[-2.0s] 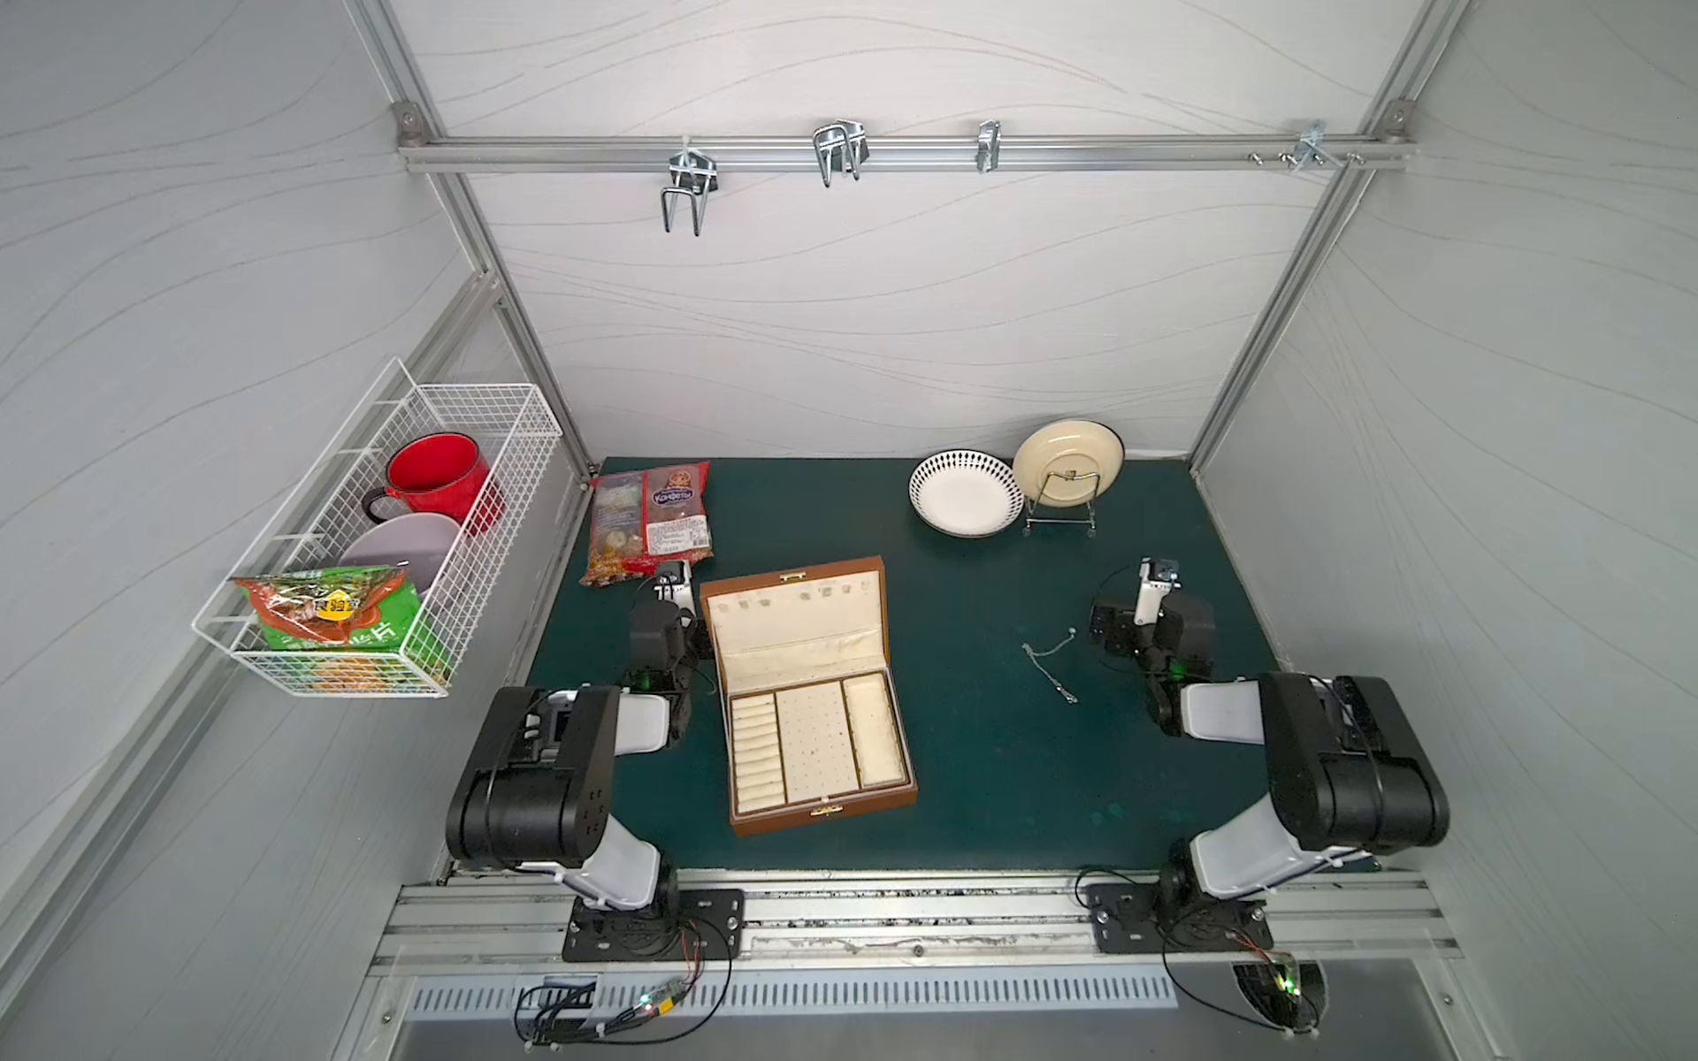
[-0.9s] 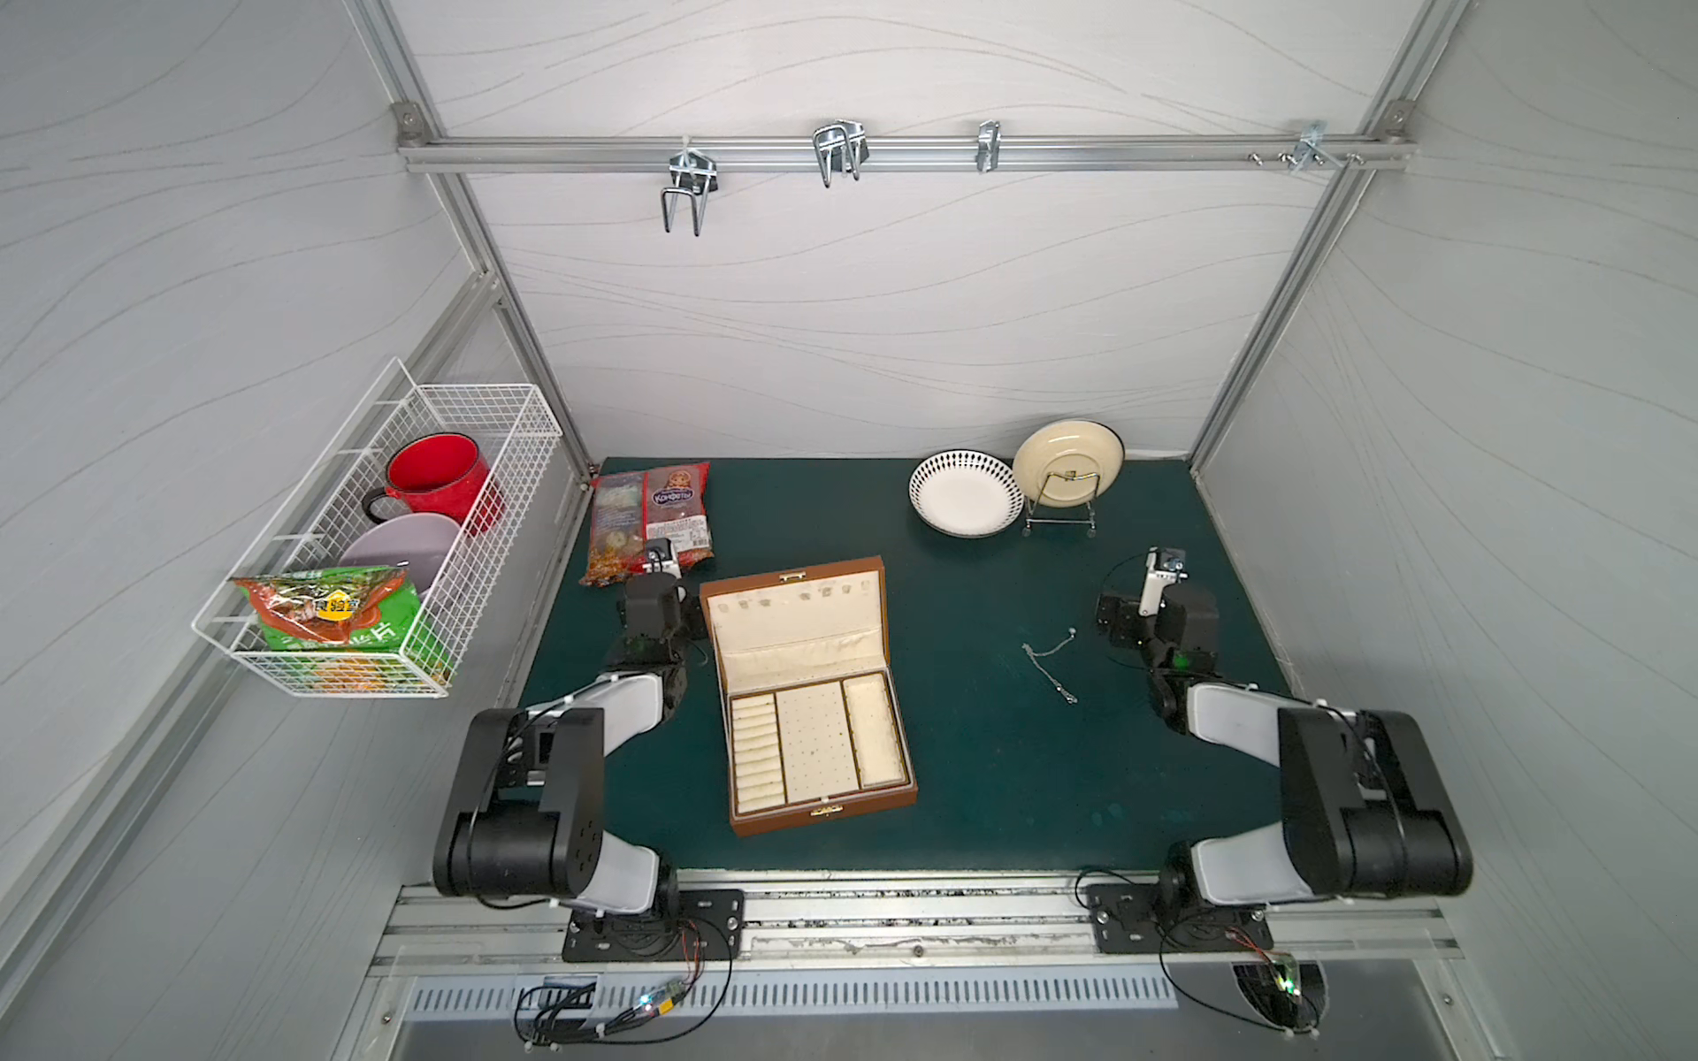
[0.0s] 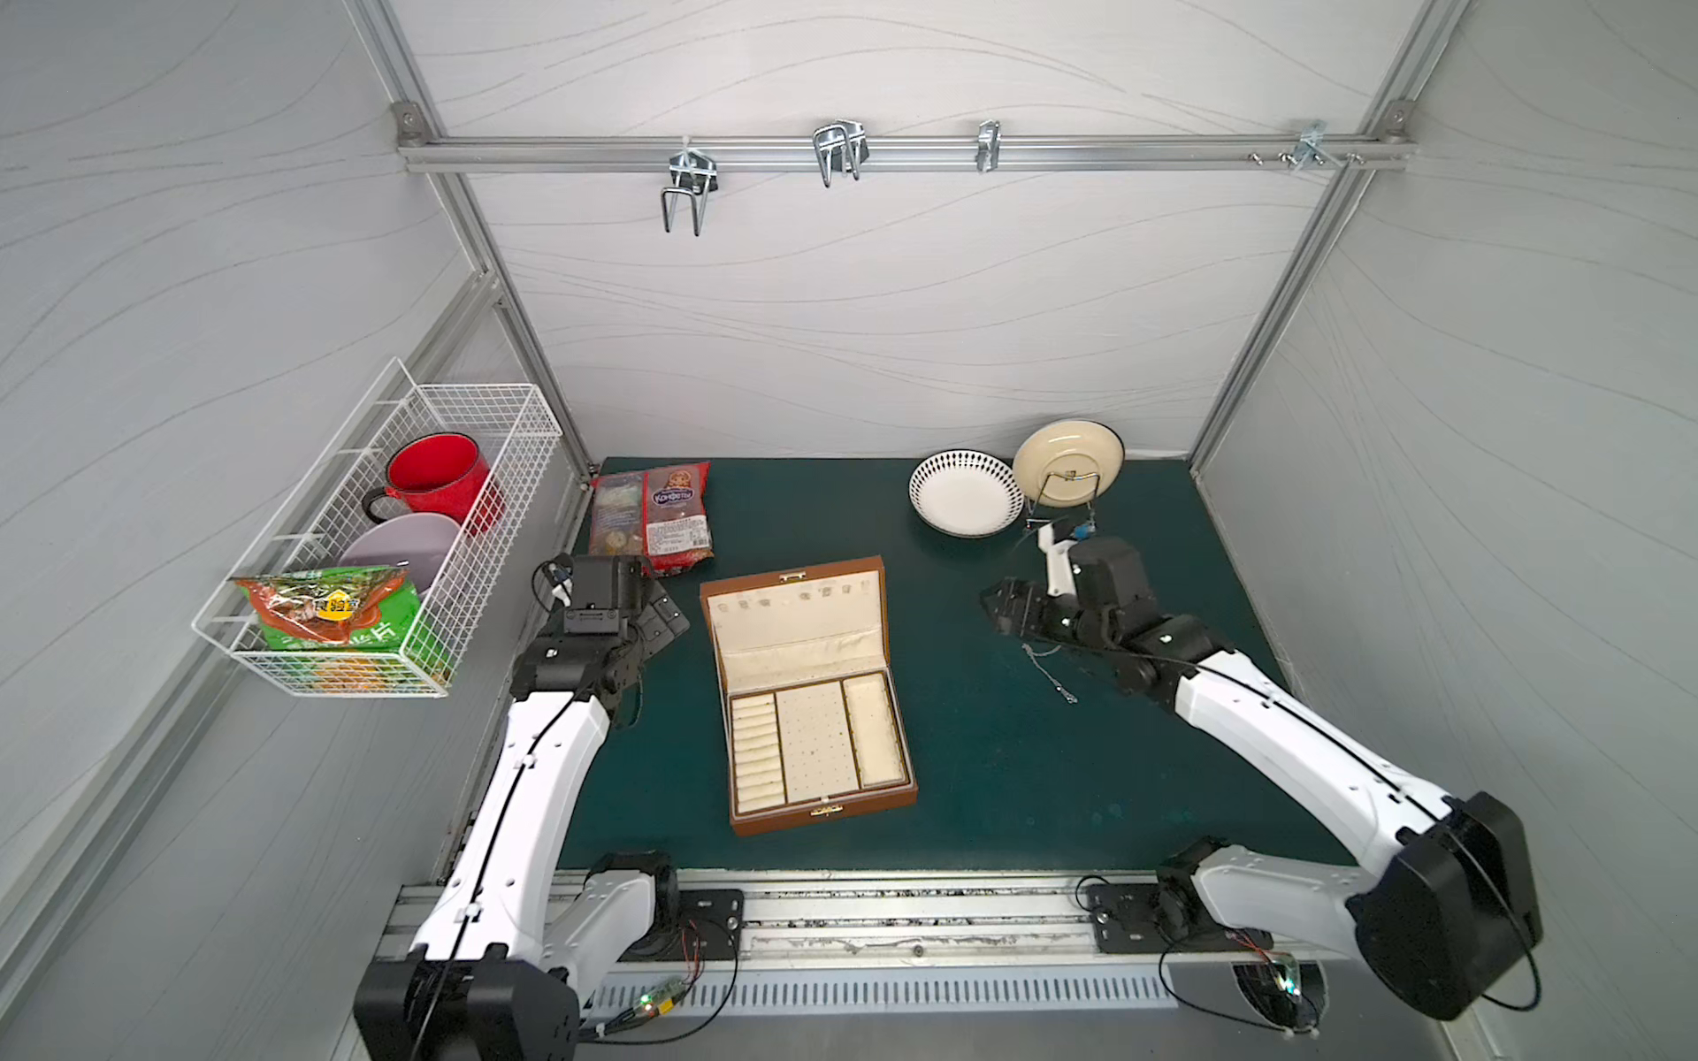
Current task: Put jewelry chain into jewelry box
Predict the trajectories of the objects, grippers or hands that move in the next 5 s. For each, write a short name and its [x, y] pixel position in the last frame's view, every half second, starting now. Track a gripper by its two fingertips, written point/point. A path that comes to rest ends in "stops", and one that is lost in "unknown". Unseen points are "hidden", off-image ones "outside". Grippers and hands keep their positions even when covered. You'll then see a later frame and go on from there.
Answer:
brown jewelry box: [807, 690] [807, 690] [807, 690] [807, 690] [807, 690] [826, 683] [882, 644] stops
robot's left gripper: [596, 656]/[657, 610] [624, 678]/[687, 637] [624, 687]/[690, 647] [624, 689]/[689, 649] [624, 689]/[690, 649] [625, 689]/[691, 649] [632, 687]/[698, 647] [649, 679]/[714, 642] [706, 653]/[766, 634] [783, 652]/[845, 649] [784, 652]/[846, 650]
robot's right gripper: [985, 595]/[1031, 603] [907, 719]/[934, 714] [885, 716]/[908, 713] [881, 703]/[897, 701] [882, 700]/[900, 698] [896, 698]/[904, 697] [955, 666]/[963, 666] [952, 655]/[965, 655] [994, 600]/[1023, 604] [1062, 663]/[1091, 671] [1044, 687]/[1073, 694]

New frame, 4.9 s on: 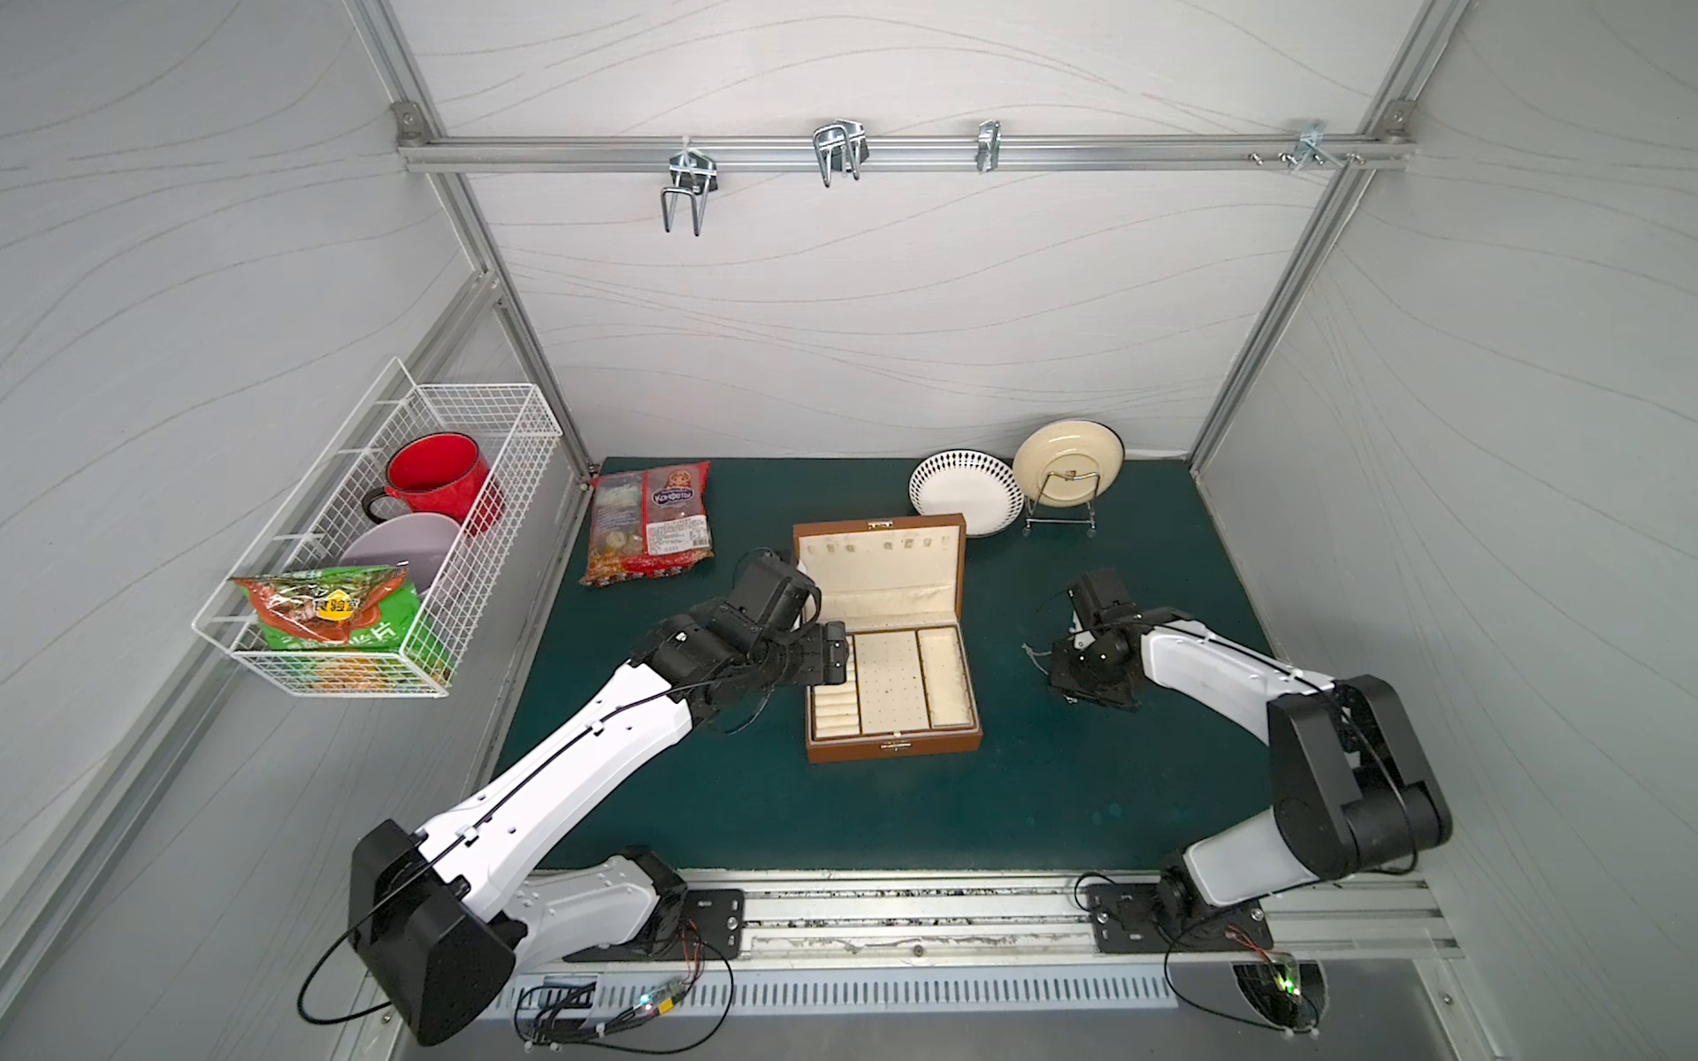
silver jewelry chain: [1051, 663] hidden [1027, 703] hidden hidden hidden [1049, 640] [1038, 606] [1028, 589] [1011, 599] [1014, 589]
robot's left gripper: [784, 652]/[846, 650] [782, 654]/[843, 652] [779, 658]/[841, 656] [774, 657]/[837, 655] [773, 657]/[836, 655] [785, 653]/[845, 652] [860, 642]/[903, 651] [940, 626]/[973, 650] [983, 607]/[1007, 630] [1004, 593]/[1024, 614] [1012, 598]/[1022, 609]
robot's right gripper: [1048, 684]/[1077, 692] [997, 711]/[1026, 713] [1021, 680]/[1047, 683] [1018, 718]/[1034, 719] [1024, 716]/[1025, 716] [1054, 636]/[1055, 636] [1084, 576]/[1085, 576] [1063, 546]/[1064, 546] [1045, 540]/[1046, 540] [1034, 543]/[1035, 543] [1032, 543]/[1032, 543]

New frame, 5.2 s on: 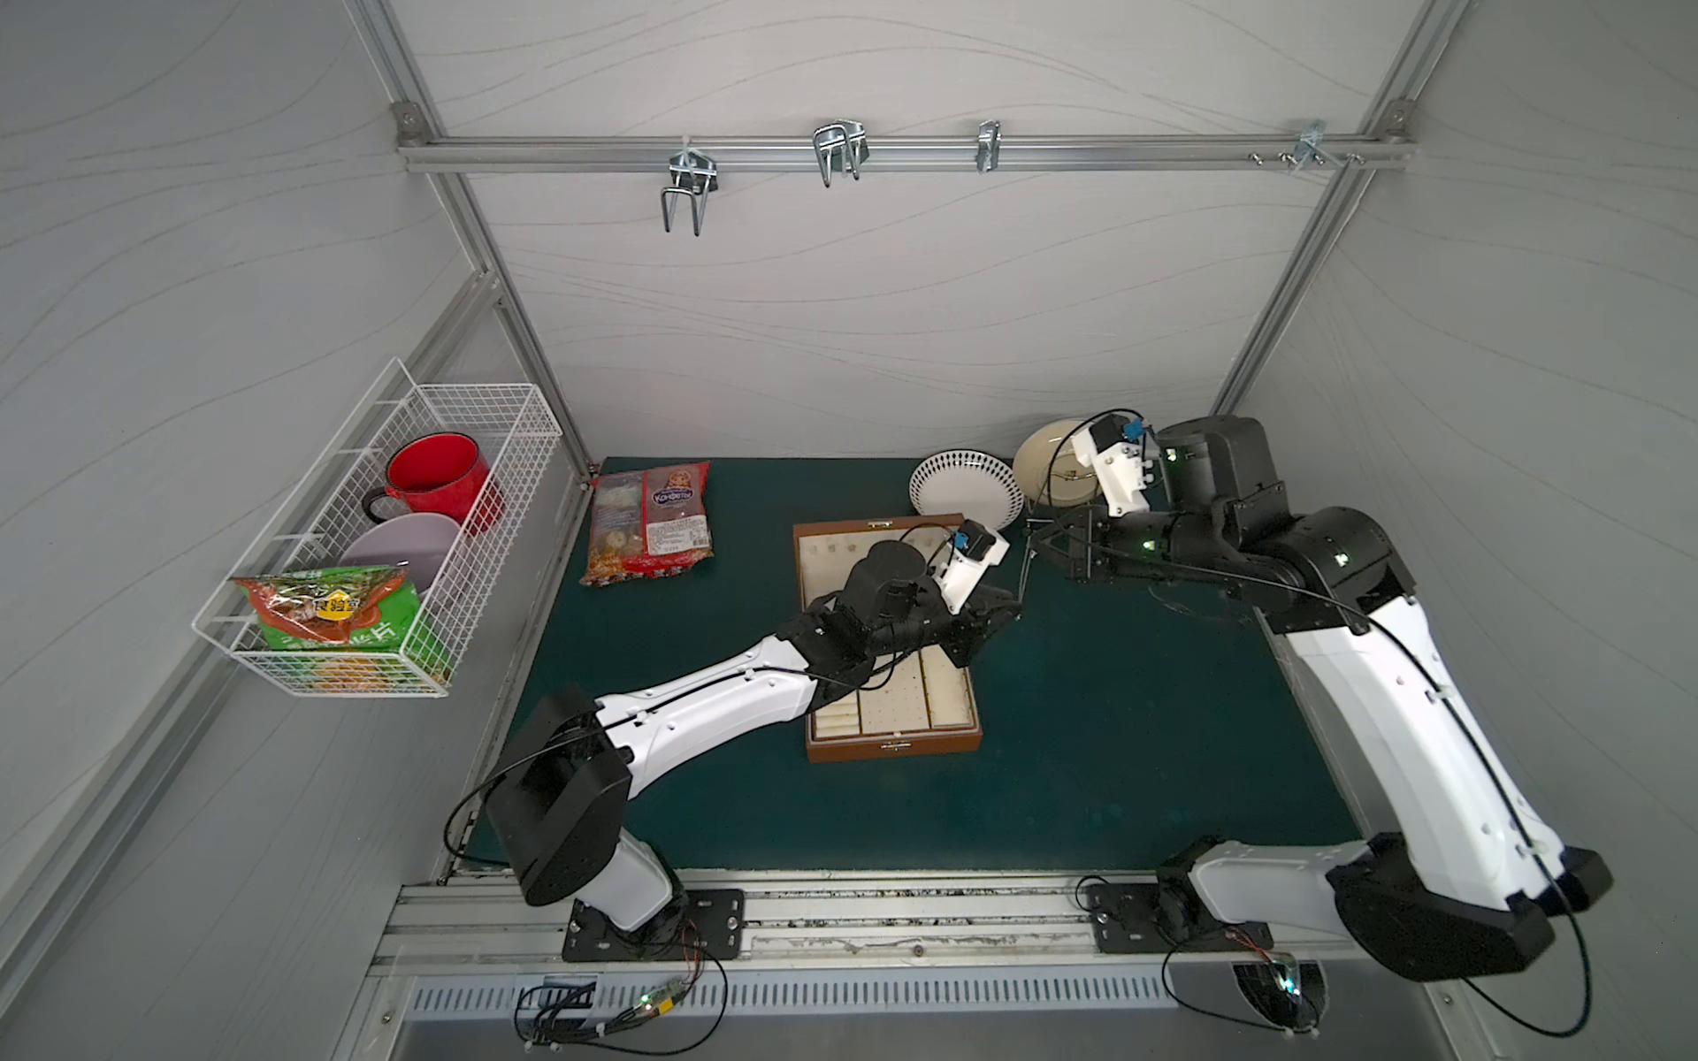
silver jewelry chain: [1024, 576] [1007, 598] [1003, 599] [1003, 599] [975, 614] [968, 599] [983, 602] [998, 611] [998, 613] [998, 613] [975, 625]
robot's left gripper: [1013, 600]/[1022, 609] [1013, 600]/[1023, 611] [1017, 605]/[1017, 605] [993, 614]/[993, 614] [949, 646]/[949, 646] [960, 636]/[960, 636] [987, 624]/[989, 626] [1000, 619]/[1007, 627] [1007, 615]/[1010, 620] [1007, 617]/[1007, 617] [956, 637]/[956, 637]
robot's right gripper: [1032, 543]/[1032, 543] [1031, 543]/[1032, 543] [1033, 542]/[1034, 542] [1033, 570]/[1034, 570] [1000, 595]/[1000, 595] [1003, 563]/[1003, 563] [1010, 556]/[1010, 556] [1014, 551]/[1014, 551] [1014, 550]/[1015, 550] [1016, 551]/[1017, 551] [1004, 599]/[1004, 599]

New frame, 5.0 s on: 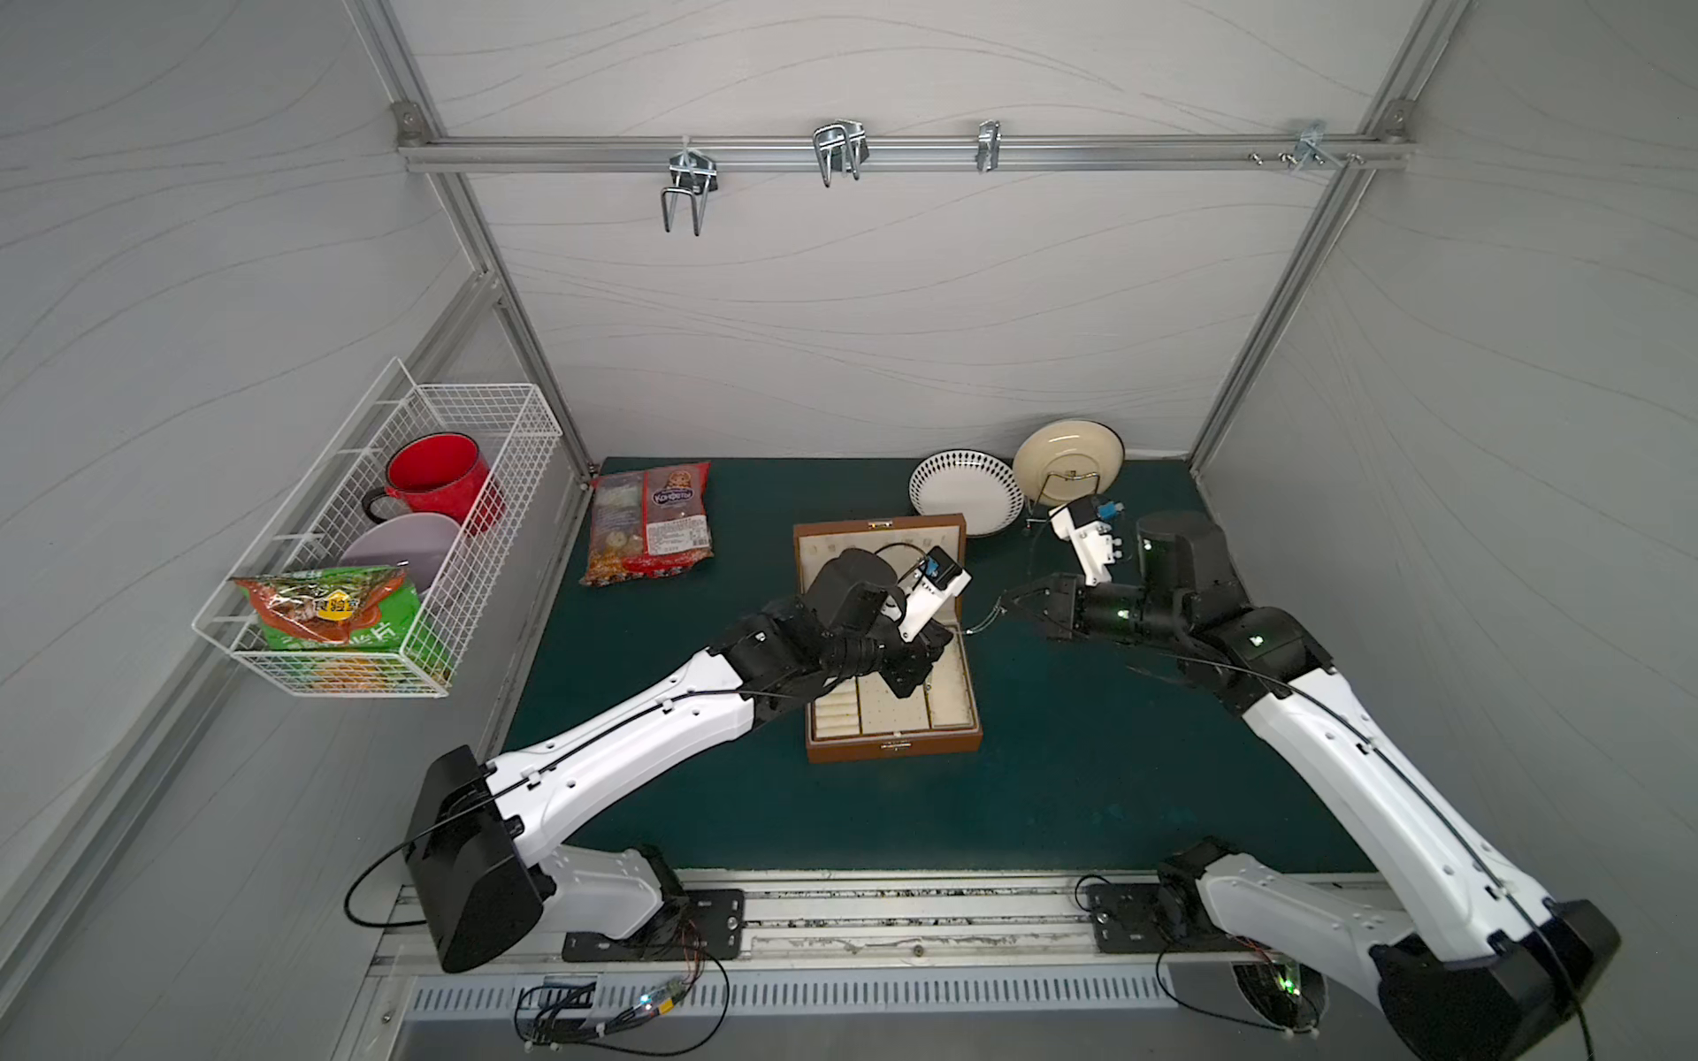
silver jewelry chain: [974, 626] [910, 634] [875, 626] [869, 619] [868, 615] [870, 615] [868, 615] [862, 615] [856, 629] [845, 654] [863, 644]
robot's left gripper: [952, 637]/[952, 637] [878, 645]/[878, 645] [826, 633]/[826, 633] [827, 636]/[827, 636] [834, 636]/[834, 636] [836, 638]/[836, 638] [837, 638]/[837, 638] [836, 638]/[836, 638] [837, 637]/[837, 637] [842, 641]/[842, 641] [857, 627]/[857, 627]
robot's right gripper: [1001, 602]/[1002, 602] [947, 607]/[968, 607] [926, 584]/[954, 590] [927, 533]/[947, 554] [912, 535]/[928, 559] [913, 534]/[927, 559] [910, 531]/[922, 555] [909, 538]/[919, 559] [910, 548]/[920, 570] [919, 532]/[939, 553] [925, 606]/[944, 601]

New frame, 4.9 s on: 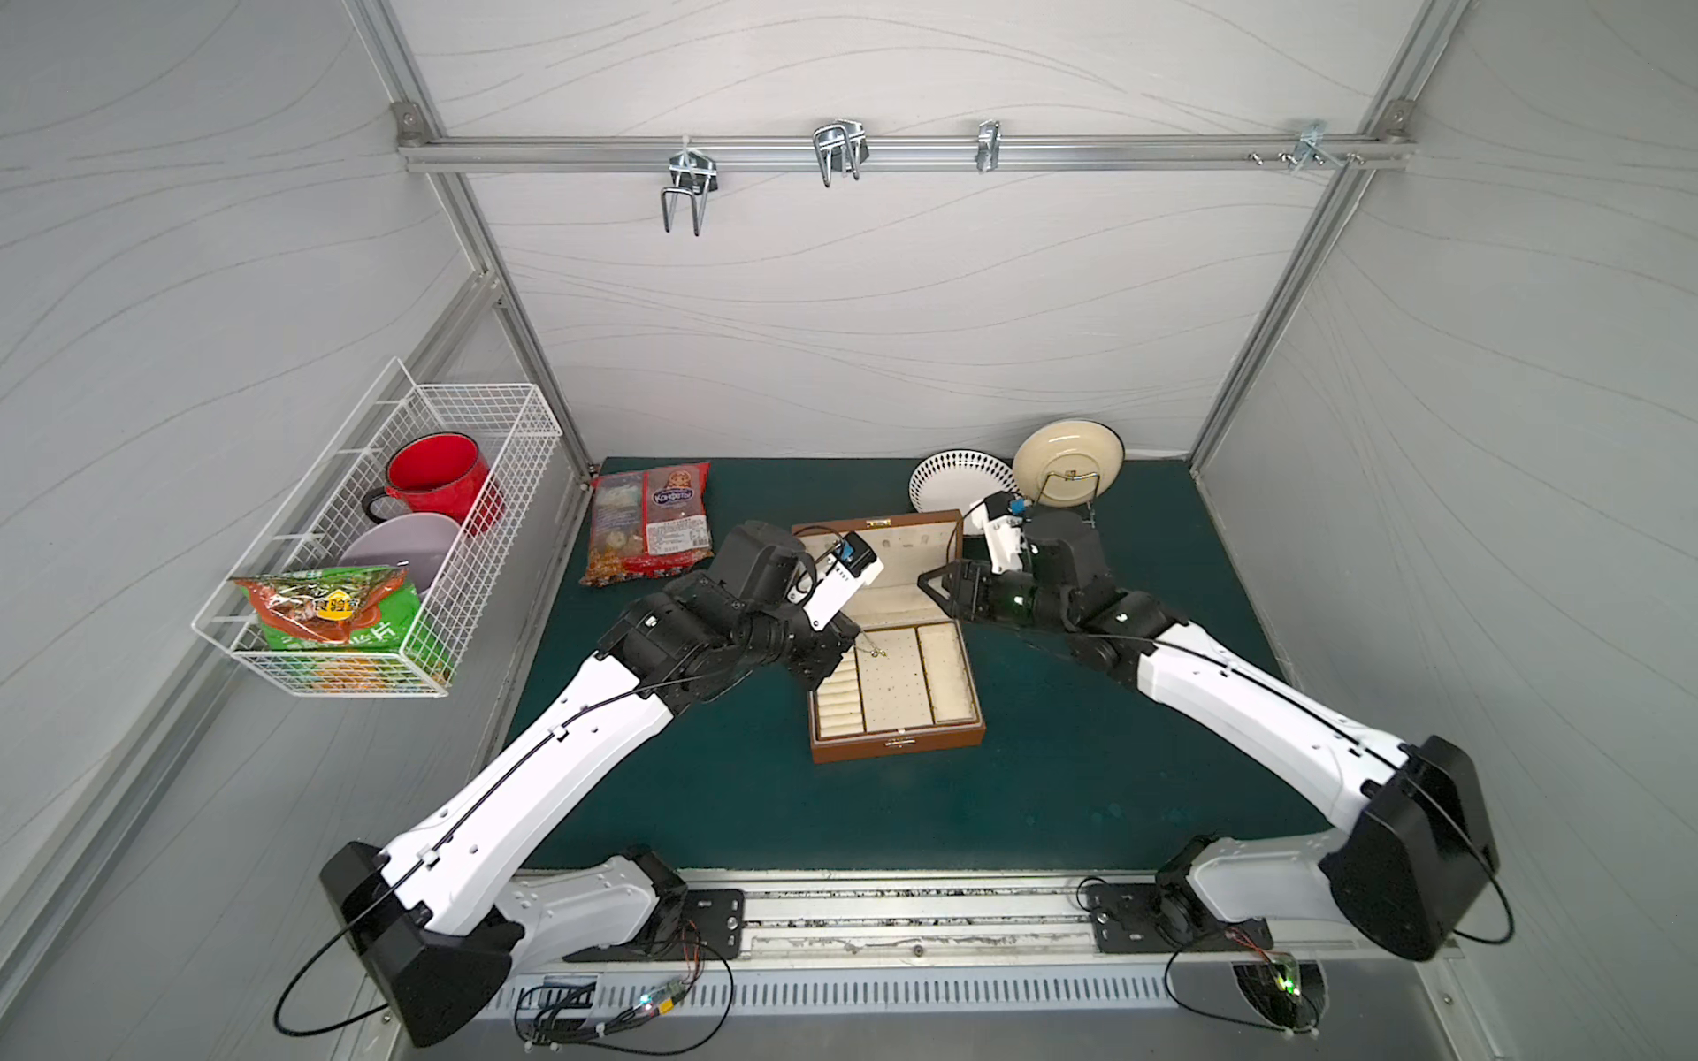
silver jewelry chain: [862, 645] [866, 643] [847, 665] [852, 658] [852, 660] [864, 653] [886, 645] [897, 642] [902, 631] stops
robot's left gripper: [855, 631]/[855, 631] [863, 622]/[863, 622] [869, 625]/[869, 625] [870, 626]/[870, 626] [870, 627]/[870, 627] [869, 627]/[869, 627] [883, 619]/[883, 619] [894, 611]/[894, 611] [898, 603]/[905, 610] [912, 603]/[919, 609] [915, 607]/[922, 614]
robot's right gripper: [919, 581]/[942, 583] [904, 650]/[915, 633] [878, 645]/[886, 631] [865, 643]/[871, 632] [865, 634]/[865, 633] [872, 633]/[872, 632] [889, 627]/[889, 626] [898, 625]/[898, 625] [904, 614]/[904, 613] [915, 615]/[916, 614] [917, 614]/[918, 613]

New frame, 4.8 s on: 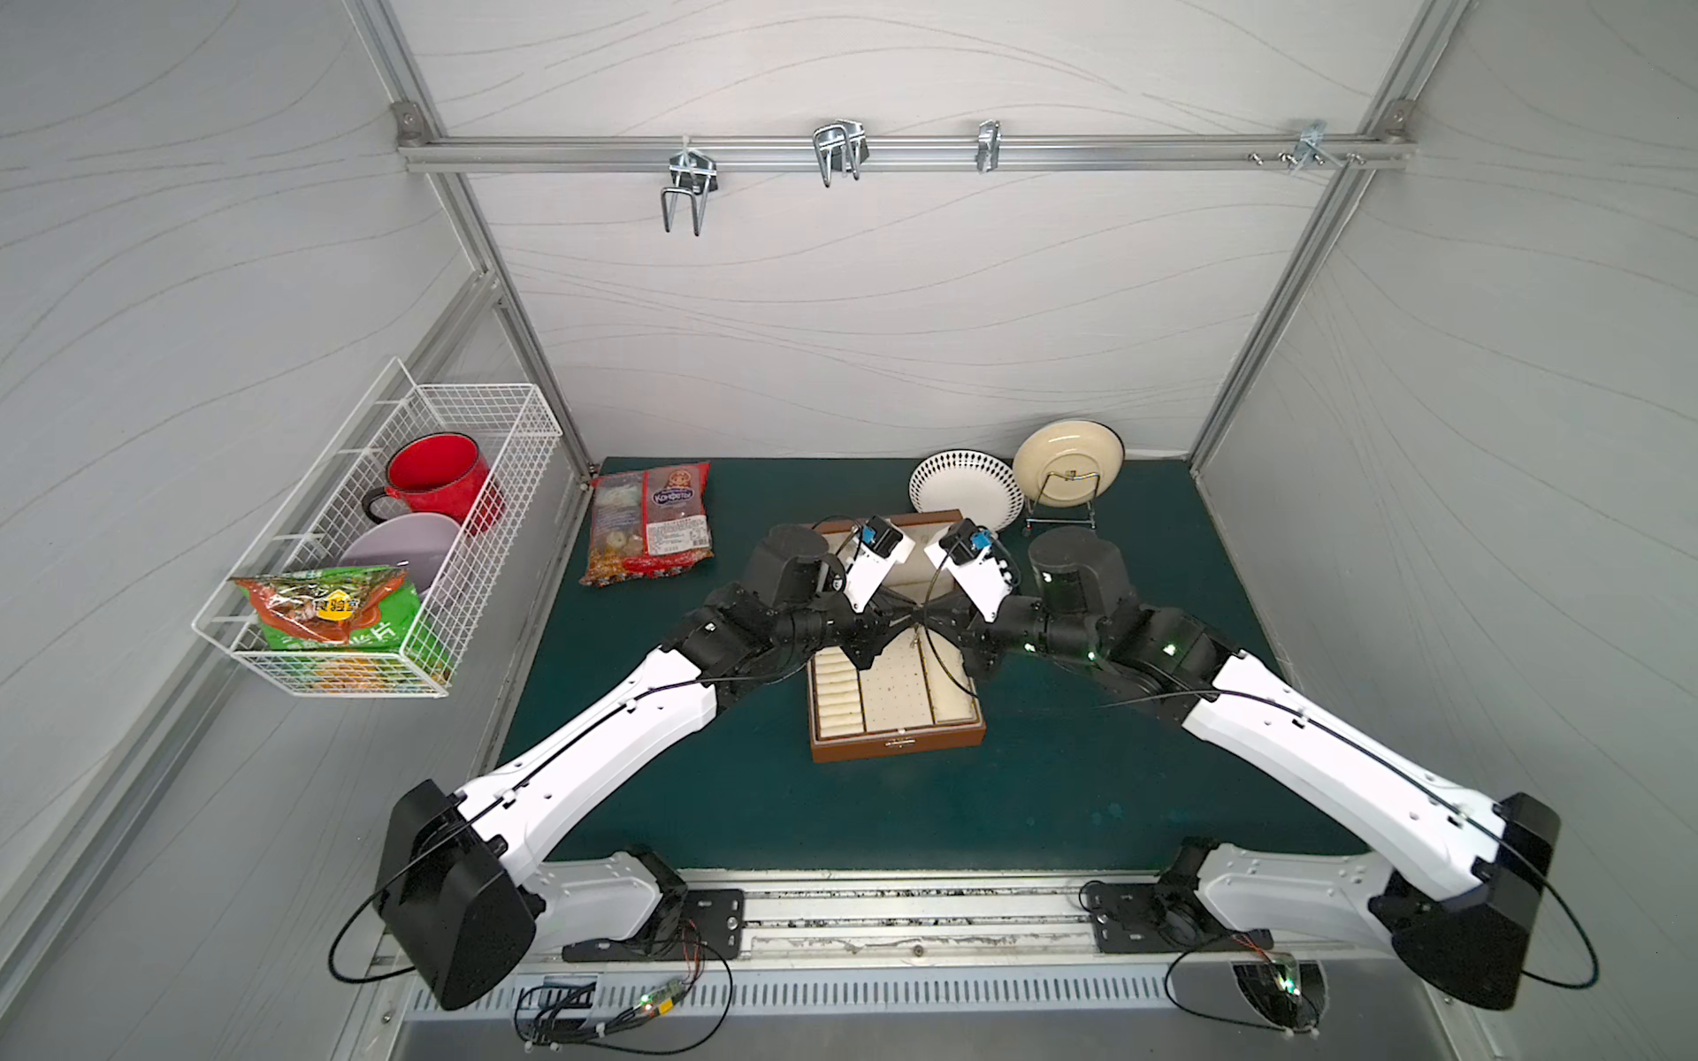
silver jewelry chain: [913, 631] [919, 629] [921, 629] [925, 629] [920, 622] [911, 601] [910, 581] stops
robot's left gripper: [914, 606]/[920, 613] [919, 607]/[925, 613] [924, 608]/[927, 612] [922, 608]/[922, 608] [900, 603]/[900, 603] [893, 575]/[893, 575] [893, 557]/[893, 557] stops
robot's right gripper: [916, 615]/[916, 614] [919, 613]/[919, 612] [920, 612]/[921, 611] [928, 610]/[929, 609] [938, 604]/[939, 603] [928, 584]/[929, 583] [927, 563]/[928, 562] [923, 544]/[924, 544] [925, 545]/[926, 544] [921, 557]/[922, 557] [917, 565]/[918, 565]

